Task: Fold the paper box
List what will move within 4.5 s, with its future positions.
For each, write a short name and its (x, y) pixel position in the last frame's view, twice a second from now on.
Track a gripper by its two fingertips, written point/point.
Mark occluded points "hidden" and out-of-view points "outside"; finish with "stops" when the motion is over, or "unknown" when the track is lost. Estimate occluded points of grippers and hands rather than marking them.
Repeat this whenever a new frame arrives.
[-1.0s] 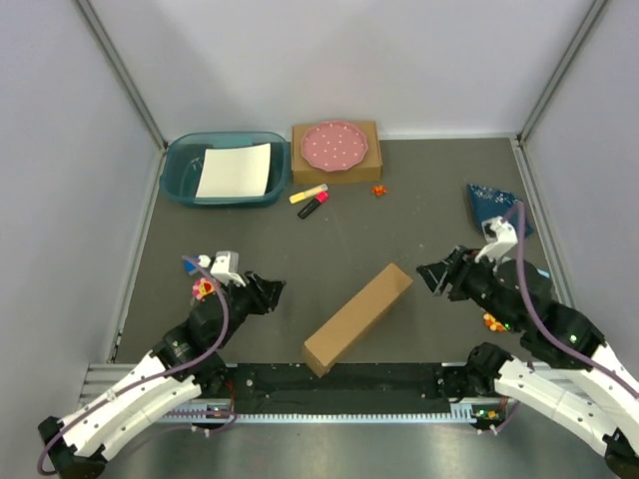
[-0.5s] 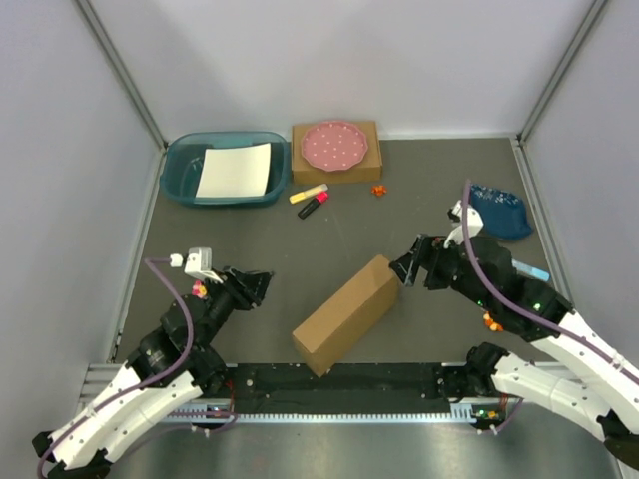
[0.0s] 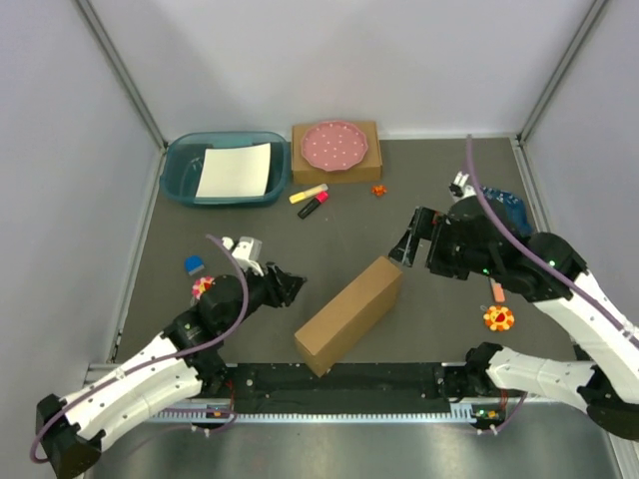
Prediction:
plain brown cardboard box: (349, 315) (349, 315) (357, 320) (373, 342) (389, 365) (389, 365) (393, 363) (381, 341) (359, 301) (350, 276)
robot's left gripper: (291, 275)/(305, 277) (269, 268)/(281, 269) (274, 274)/(285, 274) (278, 288)/(288, 288) (306, 322)/(306, 322) (313, 404)/(313, 404) (335, 406)/(335, 406) (326, 350)/(326, 350) (301, 290)/(301, 290) (291, 247)/(293, 246)
robot's right gripper: (392, 254)/(428, 263) (385, 263)/(415, 267) (378, 279)/(384, 279) (411, 295)/(430, 299) (410, 295)/(437, 302) (409, 301)/(442, 310) (409, 305)/(441, 314) (400, 306)/(431, 315) (380, 283)/(407, 296) (375, 248)/(402, 260)

